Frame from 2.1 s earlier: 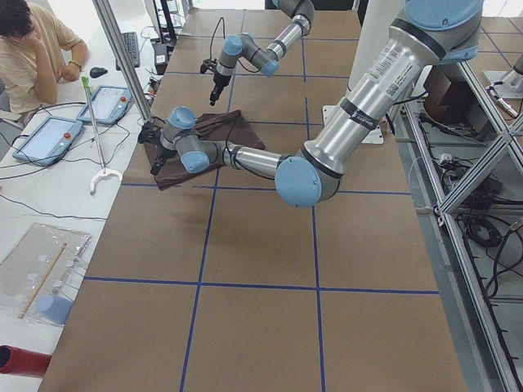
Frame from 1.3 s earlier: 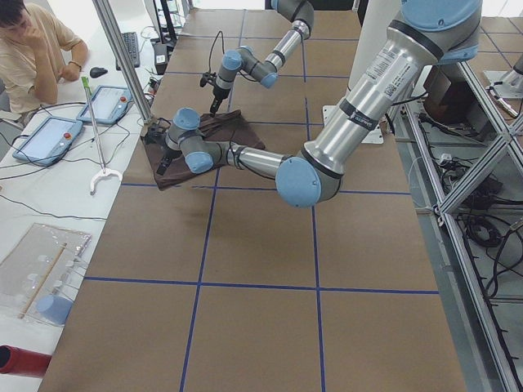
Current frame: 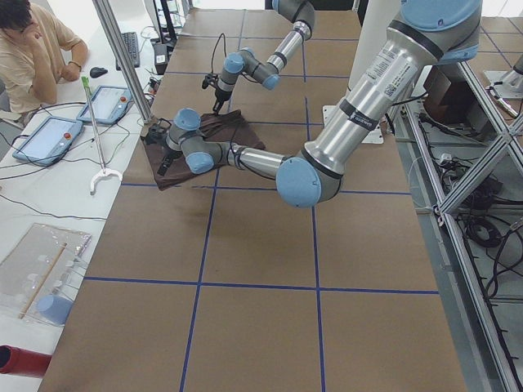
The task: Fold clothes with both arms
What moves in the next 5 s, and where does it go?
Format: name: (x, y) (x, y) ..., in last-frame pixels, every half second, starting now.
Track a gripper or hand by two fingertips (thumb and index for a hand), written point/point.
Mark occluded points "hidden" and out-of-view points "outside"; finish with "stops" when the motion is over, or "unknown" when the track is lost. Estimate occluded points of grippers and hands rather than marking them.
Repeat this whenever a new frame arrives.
dark brown shirt: (202, 147) (208, 143) (228, 129) (238, 125) (240, 123) (242, 121) stops
hand on the left: (30, 28)/(32, 19) (27, 29)/(26, 21) (29, 28)/(26, 25) (33, 28)/(33, 25) (38, 28)/(38, 25) (42, 29)/(43, 25) (41, 29)/(44, 27) (38, 29)/(42, 21) (30, 30)/(34, 20) (20, 30)/(23, 25) (20, 30)/(23, 25)
robot's left gripper: (161, 174)/(170, 157) (162, 172)/(171, 156) (164, 171)/(173, 155) (167, 169)/(176, 153) stops
robot's right gripper: (215, 116)/(216, 114) (221, 111)/(221, 111) (250, 105)/(250, 105) (266, 98)/(266, 97) (270, 97)/(270, 92) (280, 103)/(276, 93) (285, 106)/(281, 99) (288, 107)/(284, 102) (289, 107)/(286, 103) (285, 103)/(285, 103) (286, 92)/(285, 92)

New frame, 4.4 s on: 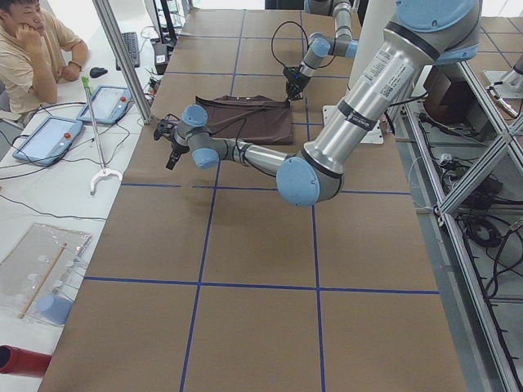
robot's left gripper: (170, 168)/(178, 152) (170, 168)/(179, 152) (171, 168)/(179, 152) (176, 162)/(184, 145) (225, 145)/(228, 127) (274, 137)/(272, 119) (294, 137)/(289, 126) (294, 138)/(290, 128) (294, 137)/(291, 129) (297, 136)/(294, 129) (297, 135)/(296, 130)
robot's right gripper: (286, 103)/(286, 103) (285, 93)/(285, 93) (288, 91)/(288, 91) (287, 90)/(284, 84) (277, 79)/(276, 73) (273, 76)/(273, 71) stops

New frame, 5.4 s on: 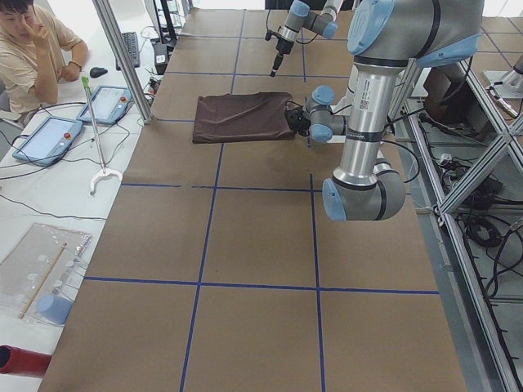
dark brown shirt: (246, 118) (246, 118) (246, 119) (246, 119) (246, 119) (246, 119) (246, 119) (246, 119) (246, 119) (248, 119) (258, 119)
hand on the left: (28, 32)/(20, 17) (25, 32)/(15, 21) (21, 32)/(10, 26) (21, 31)/(11, 26) (22, 31)/(14, 26) stops
robot's left gripper: (296, 132)/(295, 132) (296, 133)/(296, 133) (298, 133)/(298, 133) (298, 133)/(298, 132) (298, 132)/(298, 132) (298, 132)/(298, 132) (298, 132)/(298, 132) (298, 132)/(298, 131) (298, 131)/(298, 131) (300, 120)/(300, 120) (310, 100)/(310, 99)
robot's right gripper: (271, 77)/(273, 73) (281, 86)/(286, 83) (289, 98)/(297, 94) (285, 102)/(292, 97) (285, 103)/(292, 98) (286, 106)/(293, 101) (287, 107)/(294, 102) (289, 106)/(292, 104) (286, 104)/(287, 104) (287, 96)/(287, 96) (302, 79)/(302, 79)

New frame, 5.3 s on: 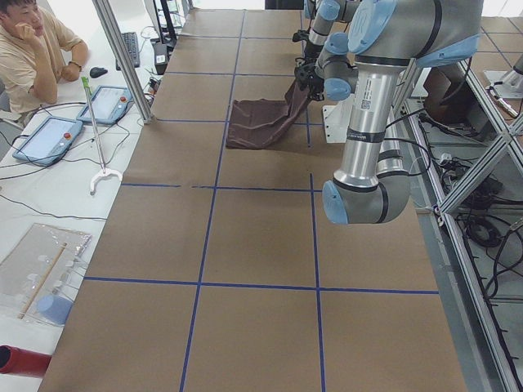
dark brown shirt: (264, 119) (260, 122) (256, 124) (254, 125) (253, 125) (253, 125) (253, 125) (253, 124) (249, 121) (246, 118) (244, 116)
robot's left gripper: (308, 99)/(308, 98) (277, 104)/(277, 103) (250, 115)/(250, 114) (237, 129)/(237, 129) (235, 136)/(235, 135) (234, 138)/(234, 127) (230, 141)/(233, 125) stops
robot's right gripper: (300, 80)/(301, 80) (280, 83)/(280, 83) (256, 89)/(257, 89) (244, 101)/(244, 101) (242, 103)/(242, 103) (237, 103)/(243, 99) (246, 113)/(251, 103) (243, 114)/(245, 102) (228, 103)/(231, 91) (217, 89)/(221, 78) (216, 82)/(220, 73)

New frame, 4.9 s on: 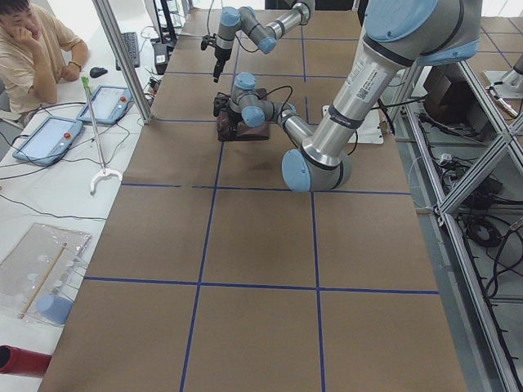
robot's left gripper: (230, 140)/(231, 126) (227, 141)/(228, 127) (217, 147)/(218, 133) (203, 161)/(207, 148) (193, 160)/(201, 145) (195, 172)/(208, 157) (194, 210)/(212, 192) (226, 254)/(237, 228) (251, 271)/(255, 242) stops
robot's right gripper: (216, 83)/(220, 73) (217, 82)/(221, 72) (217, 82)/(221, 72) (218, 82)/(222, 72) (222, 68)/(224, 59) (236, 36)/(236, 27) (256, 20)/(255, 12) (273, 16)/(273, 9) (279, 11)/(280, 4) stops

